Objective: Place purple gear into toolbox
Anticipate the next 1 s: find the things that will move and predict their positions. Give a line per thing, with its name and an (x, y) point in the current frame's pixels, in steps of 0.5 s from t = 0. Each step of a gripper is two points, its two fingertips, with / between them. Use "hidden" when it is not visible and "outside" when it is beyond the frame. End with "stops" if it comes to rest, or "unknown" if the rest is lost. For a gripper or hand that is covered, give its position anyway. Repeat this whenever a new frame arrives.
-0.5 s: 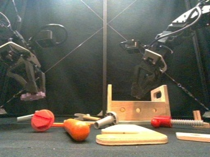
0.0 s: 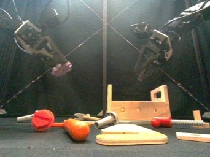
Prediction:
purple gear: (62, 69) (101, 63) (120, 70)
left gripper: (59, 69)/(68, 64) (101, 62)/(107, 58) (119, 69)/(125, 65)
right gripper: (136, 74)/(141, 81) (145, 75)/(149, 84) (146, 78)/(151, 85)

